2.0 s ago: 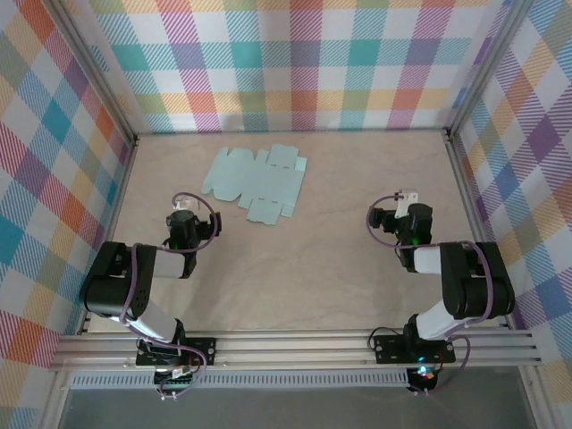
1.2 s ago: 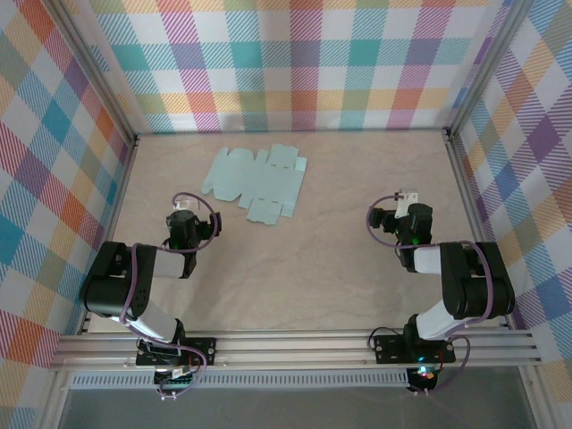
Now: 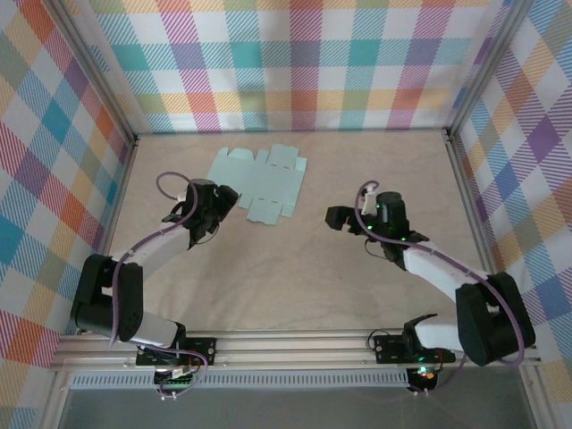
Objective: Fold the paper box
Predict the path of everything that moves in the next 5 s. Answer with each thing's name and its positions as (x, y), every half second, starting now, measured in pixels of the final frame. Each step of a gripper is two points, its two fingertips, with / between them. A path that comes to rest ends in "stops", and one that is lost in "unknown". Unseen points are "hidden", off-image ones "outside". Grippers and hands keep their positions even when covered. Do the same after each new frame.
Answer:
light blue paper box blank: (257, 181) (257, 181) (257, 181) (259, 182) (263, 200) (277, 220) (281, 224) (282, 223) (283, 222) (284, 225) (286, 230)
robot's left gripper: (217, 215)/(231, 196) (241, 228)/(247, 212) (246, 223)/(249, 214) (249, 215)/(249, 215) (244, 225)/(244, 225) (248, 257)/(262, 236) (264, 202)/(280, 197) (261, 221)/(271, 219) (262, 220)/(271, 217) (262, 220)/(276, 214) (247, 220)/(274, 211)
robot's right gripper: (328, 212)/(350, 215) (305, 219)/(327, 222) (306, 219)/(329, 222) (306, 221)/(328, 224) (307, 219)/(329, 224) (313, 211)/(334, 223) (325, 218)/(346, 234) (322, 223)/(342, 239) (314, 228)/(323, 237) (318, 232)/(318, 232) (326, 227)/(326, 227)

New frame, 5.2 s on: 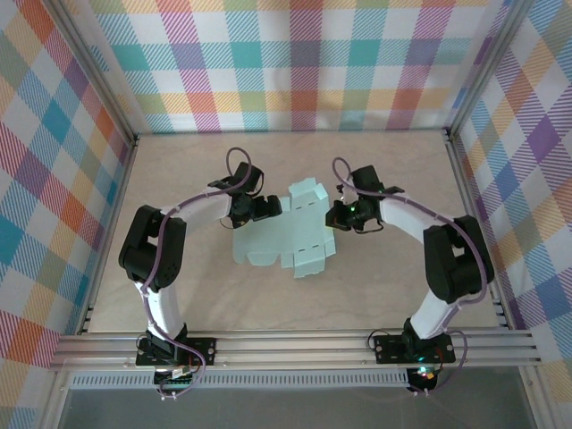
light blue paper box blank: (286, 231) (285, 245) (287, 246) (287, 245) (289, 243) (292, 240) stops
robot's left gripper: (248, 219)/(274, 211) (247, 237)/(269, 231) (260, 253)/(275, 250) (259, 253)/(274, 250) (262, 251)/(277, 247) (265, 250)/(279, 245) stops

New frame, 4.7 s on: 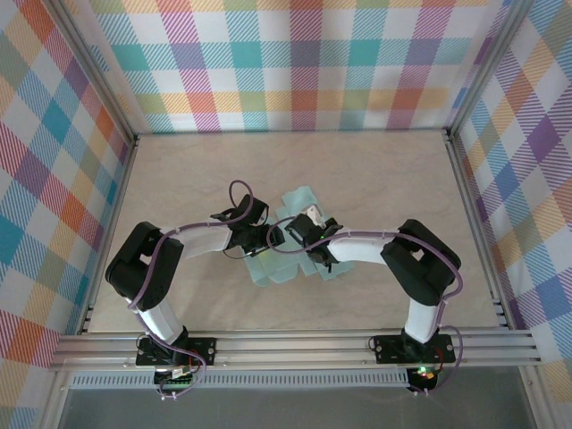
light blue paper box blank: (295, 239) (295, 239) (295, 239) (295, 238) (295, 238) (301, 228) (304, 222) (302, 223) (299, 224) (306, 231) (307, 231)
robot's left gripper: (266, 248)/(279, 242) (266, 247)/(279, 241) (265, 247)/(279, 241) (265, 247)/(279, 241) (265, 247)/(279, 241) (246, 231)/(270, 221) (222, 230)/(244, 215) (225, 232)/(245, 215) (262, 190)/(280, 195) (299, 165)/(306, 174) (312, 177)/(316, 186)
robot's right gripper: (329, 229)/(329, 229) (330, 226)/(330, 226) (332, 226)/(332, 226) (331, 227)/(331, 227) (331, 227)/(331, 227) (342, 218)/(342, 218) (347, 217)/(347, 217) (348, 218)/(348, 219) (343, 212)/(343, 212) stops

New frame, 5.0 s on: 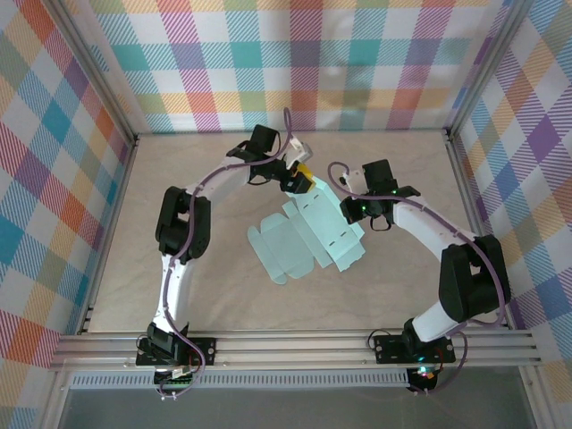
light blue paper box blank: (307, 231) (305, 231) (304, 232) (303, 232) (303, 231) (304, 228) (301, 225) (300, 221) (302, 219) (303, 223) (304, 230)
robot's left gripper: (312, 177)/(315, 186) (323, 186)/(325, 193) (317, 187)/(321, 195) (317, 175)/(324, 182) (317, 182)/(322, 187) (324, 193)/(329, 195) (328, 186)/(334, 186) (329, 196)/(334, 194) (333, 191)/(337, 188) (318, 188)/(329, 184) (272, 190)/(284, 189)

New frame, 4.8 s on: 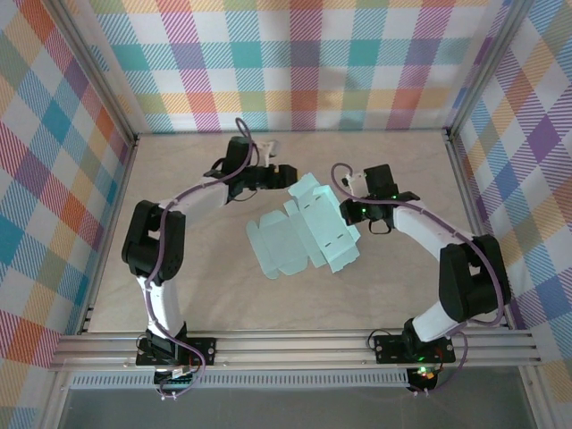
light blue paper box blank: (305, 229) (304, 231) (303, 233) (303, 236) (305, 238) (310, 240) (316, 240) stops
robot's left gripper: (288, 178)/(300, 177) (276, 193)/(285, 195) (278, 207)/(285, 208) (282, 209)/(284, 209) (284, 212)/(284, 212) (295, 224)/(295, 225) (304, 230)/(304, 231) (307, 227)/(308, 229) (302, 224)/(302, 224) (289, 223)/(296, 229) (274, 222)/(290, 225)
robot's right gripper: (343, 210)/(343, 210) (341, 209)/(341, 209) (339, 210)/(339, 210) (339, 210)/(340, 210) (339, 207)/(339, 207) (344, 203)/(344, 203) (344, 200)/(344, 200) (345, 201)/(345, 201) (346, 205)/(347, 205) (343, 212)/(361, 208) (345, 212)/(356, 209)

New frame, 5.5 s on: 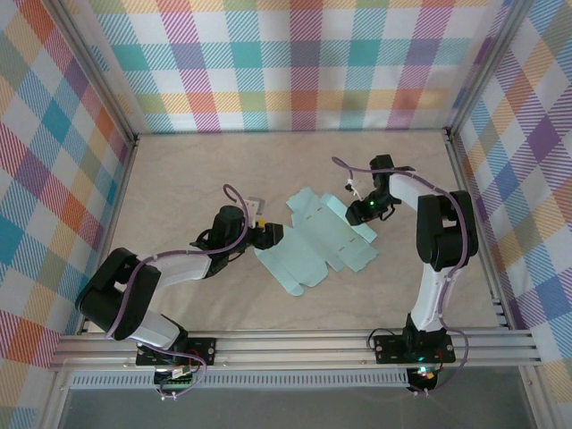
light blue paper box blank: (316, 240) (316, 232) (317, 231) (318, 231) (315, 229) (306, 228) (299, 228) (297, 223) (298, 223) stops
robot's left gripper: (265, 223)/(281, 226) (266, 225)/(281, 229) (264, 224)/(280, 228) (251, 220)/(268, 220) (230, 196)/(248, 190) (218, 196)/(236, 188) (221, 207)/(237, 198) (223, 202)/(239, 193) (229, 195)/(243, 187) (250, 199)/(259, 196) (260, 211)/(269, 210)
robot's right gripper: (350, 222)/(358, 218) (354, 220)/(354, 219) (357, 216)/(357, 216) (353, 215)/(353, 215) (345, 205)/(345, 205) (329, 207)/(329, 207) (314, 198)/(314, 198) (311, 200)/(311, 200) stops

